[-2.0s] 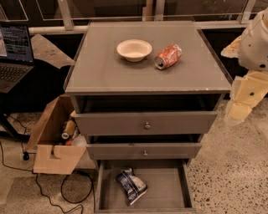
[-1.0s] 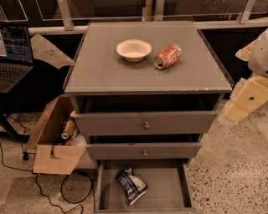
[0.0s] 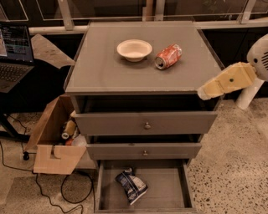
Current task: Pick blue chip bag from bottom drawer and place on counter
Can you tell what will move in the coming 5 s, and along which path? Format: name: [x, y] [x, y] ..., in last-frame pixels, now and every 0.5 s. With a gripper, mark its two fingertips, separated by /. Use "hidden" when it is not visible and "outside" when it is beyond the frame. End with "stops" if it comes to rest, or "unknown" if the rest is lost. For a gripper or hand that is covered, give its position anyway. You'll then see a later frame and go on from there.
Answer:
robot gripper: [200, 94]/[228, 75] [199, 100]/[225, 80] [192, 117]/[216, 97] [183, 139]/[203, 121] [173, 161]/[191, 144] [170, 167]/[186, 149] [167, 173]/[181, 155] [164, 179]/[172, 164] [162, 183]/[172, 166] [156, 189]/[165, 175] [147, 191]/[156, 180]

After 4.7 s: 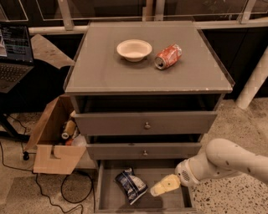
robot gripper: [152, 193]/[161, 180] [144, 190]/[153, 180] [139, 189]/[148, 181] [136, 191]/[145, 182] [134, 192]/[142, 183] [126, 194]/[135, 183] [127, 192]/[136, 183] [127, 191]/[136, 182] [125, 190]/[134, 181] [123, 190]/[132, 180] [121, 190]/[130, 179]

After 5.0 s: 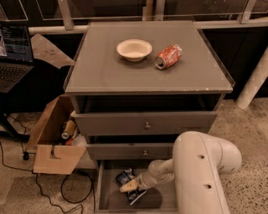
blue chip bag: [132, 186] [132, 186] [131, 185] [129, 185] [127, 185] [126, 186] [128, 186] [131, 186] [135, 185] [136, 183] [137, 181]
robot gripper: [121, 190]/[130, 179] [121, 190]/[131, 179] [123, 188]/[131, 180] [127, 186]/[131, 180] [130, 184]/[131, 181] [130, 185]/[131, 181] [131, 185]/[133, 181] [134, 185]/[136, 181] [139, 183]/[142, 180] [140, 182]/[143, 179] [141, 181]/[144, 178]

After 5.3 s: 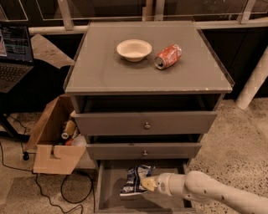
blue chip bag: [137, 181] [138, 178] [138, 172] [137, 172] [134, 166] [129, 156] [124, 143] [120, 133] [116, 128] [112, 122] [103, 107]
robot gripper: [142, 182]/[144, 179] [142, 180]/[145, 176] [143, 174]/[145, 170] [142, 174]/[145, 170] [140, 168]/[143, 164] [136, 158]/[139, 153] [131, 146]/[136, 140] [128, 136]/[134, 128] [124, 130]/[131, 122] [121, 125]/[128, 116] [110, 106]/[118, 97]

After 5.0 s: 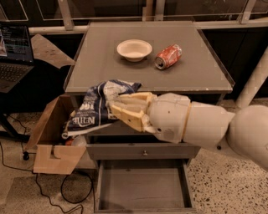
blue chip bag: [103, 107] [94, 88] [87, 72] [80, 61] [82, 60] [88, 52] [93, 49] [98, 59] [102, 65] [103, 67] [103, 67]
robot gripper: [110, 106]/[118, 97] [100, 87]/[108, 78] [89, 70]/[98, 61] [83, 58]/[91, 50] [85, 57]/[92, 49] [90, 50]/[97, 43] [94, 46]/[102, 41] [100, 55]/[107, 50] [104, 60]/[111, 56] [105, 62]/[112, 57] [105, 62]/[112, 57]

